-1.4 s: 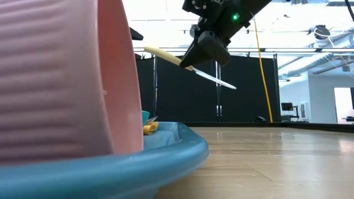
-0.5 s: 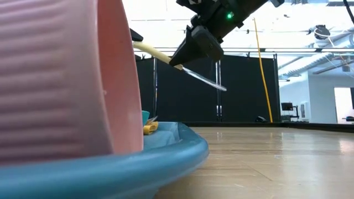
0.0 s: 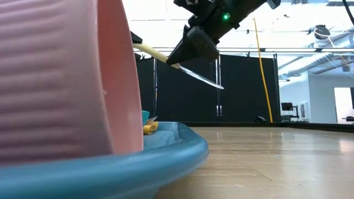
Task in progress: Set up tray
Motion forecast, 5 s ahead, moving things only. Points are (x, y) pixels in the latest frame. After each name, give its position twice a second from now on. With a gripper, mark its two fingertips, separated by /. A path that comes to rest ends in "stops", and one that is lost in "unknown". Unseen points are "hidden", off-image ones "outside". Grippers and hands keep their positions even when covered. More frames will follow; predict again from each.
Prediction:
knife with pale yellow handle: (175, 65) (176, 69) (176, 72) (173, 76) (167, 79) (161, 83) (169, 67) (178, 51) (184, 42) stops
left gripper: (142, 40)/(141, 56) (141, 43)/(140, 54) (140, 45)/(139, 53) (137, 50)/(136, 55) (131, 58)/(130, 63) (126, 66)/(125, 71) (131, 49)/(129, 55) (135, 33)/(132, 40) (140, 23)/(136, 31) (142, 25)/(138, 32) (143, 24)/(140, 32)
right gripper: (168, 64)/(170, 60) (169, 56)/(172, 52) (171, 47)/(174, 45) (174, 44)/(177, 42) (179, 49)/(182, 47) (185, 54)/(187, 51) (182, 38)/(181, 45) (180, 22)/(176, 38) (176, 21)/(171, 42) (174, 25)/(169, 47) (172, 26)/(167, 47)

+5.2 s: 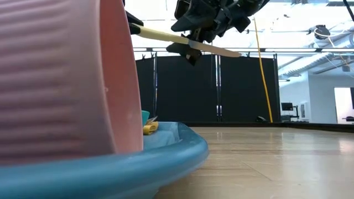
knife with pale yellow handle: (185, 41) (186, 42) (186, 42) (187, 44) (187, 46) (185, 52) (180, 62) (172, 64) (167, 67) (162, 70) (159, 71)
left gripper: (143, 24)/(140, 31) (143, 24)/(140, 31) (143, 25)/(140, 32) (144, 23)/(140, 30) (147, 18)/(143, 24) (138, 25)/(142, 34) (137, 40)/(136, 48) (126, 39)/(125, 55) (126, 40)/(125, 57) (126, 41)/(125, 60) (126, 42)/(125, 62)
right gripper: (171, 28)/(166, 49) (170, 32)/(166, 47) (170, 36)/(167, 46) (170, 38)/(167, 45) (171, 39)/(168, 45) (170, 46)/(168, 51) (166, 59)/(168, 62) (159, 61)/(161, 63) (155, 65)/(157, 65) (151, 69)/(153, 68) (148, 71)/(150, 69)

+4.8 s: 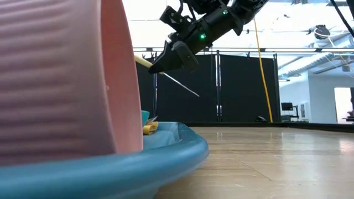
knife with pale yellow handle: (159, 71) (158, 70) (157, 68) (157, 67) (157, 66) (159, 66) (148, 74) (136, 82) (129, 86) hidden hidden
left gripper: (126, 42)/(124, 62) (126, 42)/(125, 61) (127, 43)/(125, 60) (127, 43)/(125, 60) (128, 49)/(126, 57) (128, 56)/(127, 61) (117, 61)/(115, 66) (105, 66)/(104, 71) (92, 71)/(91, 76) (83, 75)/(81, 80) (84, 77)/(82, 82)
right gripper: (149, 72)/(151, 69) (148, 71)/(150, 68) (146, 69)/(148, 67) (145, 68)/(147, 65) (144, 68)/(147, 65) (144, 68)/(147, 65) (151, 66)/(154, 63) (158, 64)/(161, 61) (172, 58)/(175, 55) (188, 51)/(190, 49) (188, 51)/(190, 49)

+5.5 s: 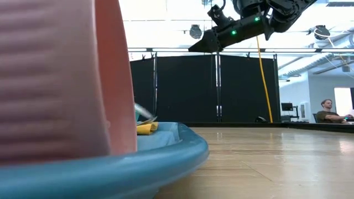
knife with pale yellow handle: (116, 95) (111, 105) (110, 113) (108, 119) hidden hidden hidden hidden hidden hidden hidden
left gripper: (90, 79)/(88, 84) (87, 88)/(86, 93) (87, 99)/(86, 104) (90, 102)/(83, 109) (91, 88)/(83, 96) (92, 75)/(83, 83) (93, 64)/(85, 71) (94, 57)/(86, 62) (94, 56)/(87, 60) (94, 54)/(88, 57) (95, 54)/(88, 55)
right gripper: (188, 50)/(190, 49) (188, 50)/(190, 49) (188, 49)/(190, 48) (187, 50)/(189, 49) (184, 51)/(186, 49) (182, 52)/(185, 50) (188, 58)/(191, 54) (190, 60)/(193, 57) (188, 58)/(191, 58) (186, 56)/(189, 59) (185, 54)/(189, 60)

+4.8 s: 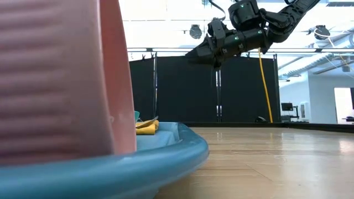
pink ribbed cup: (63, 82) (63, 82) (63, 82) (63, 82) (63, 82) (63, 82) (62, 82) (62, 82) (59, 82) (66, 79) (93, 68)
right gripper: (185, 55)/(188, 60) (186, 51)/(191, 59) (188, 47)/(193, 57) (212, 13)/(206, 36) (207, 0)/(198, 29) (153, 0)/(139, 27) (146, 0)/(133, 26) (100, 0)/(82, 18) (78, 0)/(70, 3) (91, 0)/(88, 0) (155, 0)/(152, 0)

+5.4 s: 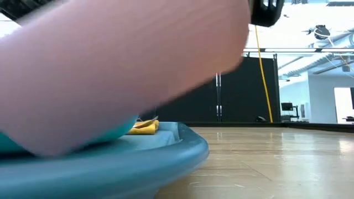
pink ribbed cup: (113, 62) (112, 53) (126, 66) (105, 69) (145, 66) (104, 64) (105, 60) (94, 57) (72, 46) (67, 44) (69, 49)
left gripper: (95, 54)/(88, 55) (95, 54)/(88, 55) (95, 54)/(88, 55) (95, 54)/(88, 55) (95, 54)/(90, 56) (93, 58)/(88, 61) (91, 70)/(86, 72) stops
right gripper: (191, 0)/(185, 0) (185, 0)/(180, 0) (208, 0)/(201, 0) (201, 0)/(194, 0) (213, 15)/(207, 9) (201, 0)/(195, 0) (198, 11)/(193, 4) (188, 15)/(183, 9) (173, 0)/(168, 0) (173, 0)/(167, 0) (169, 3)/(164, 0)

